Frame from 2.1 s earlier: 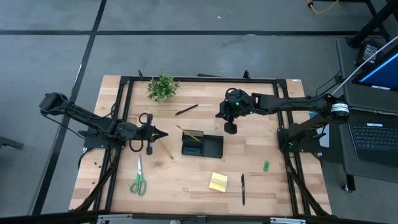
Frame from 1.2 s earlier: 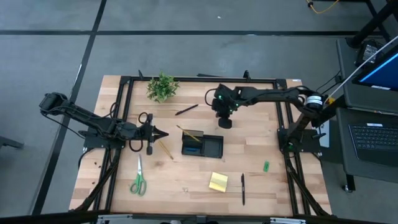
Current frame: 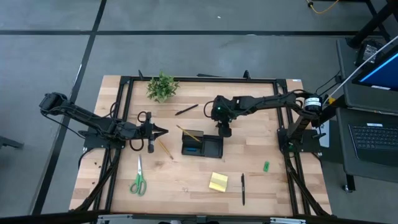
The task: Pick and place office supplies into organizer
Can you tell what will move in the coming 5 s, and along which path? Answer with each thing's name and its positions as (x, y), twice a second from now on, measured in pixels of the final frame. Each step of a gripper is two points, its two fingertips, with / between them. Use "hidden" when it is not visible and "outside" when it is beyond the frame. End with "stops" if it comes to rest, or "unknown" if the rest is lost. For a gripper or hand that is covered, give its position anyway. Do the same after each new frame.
robot's right gripper: (216, 127)/(216, 121) (217, 129)/(217, 124) (216, 131)/(216, 125) (216, 129)/(216, 124) (216, 128)/(216, 122) (217, 127)/(217, 124) (221, 125)/(221, 122) (218, 122)/(219, 119) (216, 120)/(217, 117) (212, 125)/(212, 122) (208, 137)/(208, 134)

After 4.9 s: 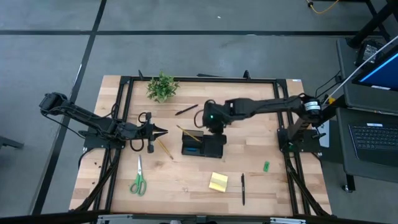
robot's right gripper: (209, 132)/(209, 129) (202, 149)/(201, 146) (194, 155)/(194, 151) (196, 151)/(196, 148) (193, 154)/(193, 150) (194, 150)/(193, 147) (195, 150)/(195, 147) (195, 153)/(195, 146) (196, 154)/(195, 147) (213, 151)/(214, 144) (230, 154)/(233, 148)

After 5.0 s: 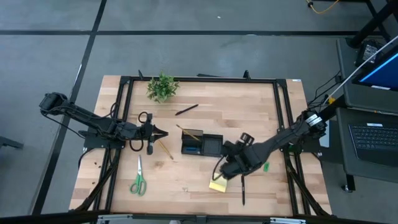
green eraser: (266, 166) hidden hidden hidden hidden hidden hidden hidden hidden hidden (249, 159)
robot's right gripper: (231, 154)/(234, 149) (247, 162)/(251, 159) (261, 167)/(265, 166) (263, 169)/(266, 168) (264, 168)/(268, 167) (261, 168)/(268, 168) (262, 168)/(269, 168) (262, 167)/(266, 167) (262, 167)/(265, 167) (258, 165)/(261, 164) (247, 162)/(249, 160)

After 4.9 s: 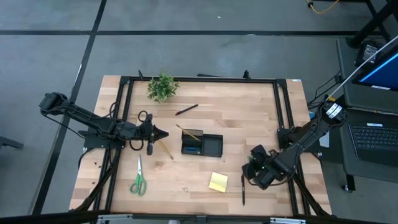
green eraser: (251, 160) (240, 154) (229, 148) (220, 144) (216, 145) stops
robot's left gripper: (169, 134)/(169, 135) (170, 130)/(170, 132) (175, 132)/(174, 136) (197, 140)/(197, 144) (206, 144)/(207, 147) (210, 140)/(210, 144) (209, 138)/(210, 142) (210, 141)/(210, 145) (209, 137)/(210, 143) (215, 142)/(216, 148) (216, 140)/(217, 145)
robot's right gripper: (250, 163)/(252, 161) (238, 157)/(240, 154) (228, 150)/(230, 147) (220, 147)/(222, 143) (216, 147)/(217, 144) stops

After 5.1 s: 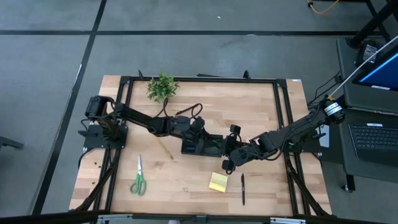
green eraser: (215, 144) (215, 144) (214, 144) (213, 145) (209, 147) (197, 151) (191, 149) (190, 148) (189, 149) stops
robot's left gripper: (216, 139)/(217, 144) (216, 140)/(217, 144) (216, 143)/(216, 144) (215, 144)/(215, 144) (209, 142)/(209, 142) (197, 150)/(197, 151) (191, 147)/(191, 147) (189, 148)/(189, 149) (190, 146)/(190, 148) (192, 145)/(192, 151) (183, 150)/(182, 154)

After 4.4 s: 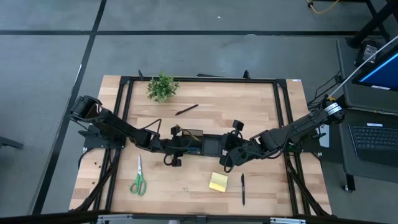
robot's left gripper: (191, 144)/(191, 150) (183, 149)/(183, 153) (180, 155)/(180, 155) (181, 152)/(181, 152) (183, 152)/(183, 152) (183, 141)/(183, 141) (179, 115)/(179, 115) (178, 104)/(178, 104) (185, 101)/(185, 102) (185, 102)/(185, 106) (185, 106)/(185, 110)
robot's right gripper: (216, 138)/(217, 138) (216, 139)/(216, 138) (215, 137)/(216, 136) (215, 137)/(216, 136) (215, 137)/(216, 136) (215, 137)/(216, 136) (216, 132)/(216, 131) (216, 127)/(216, 127) (215, 123)/(216, 122) (216, 118)/(216, 117) (216, 114)/(217, 114)

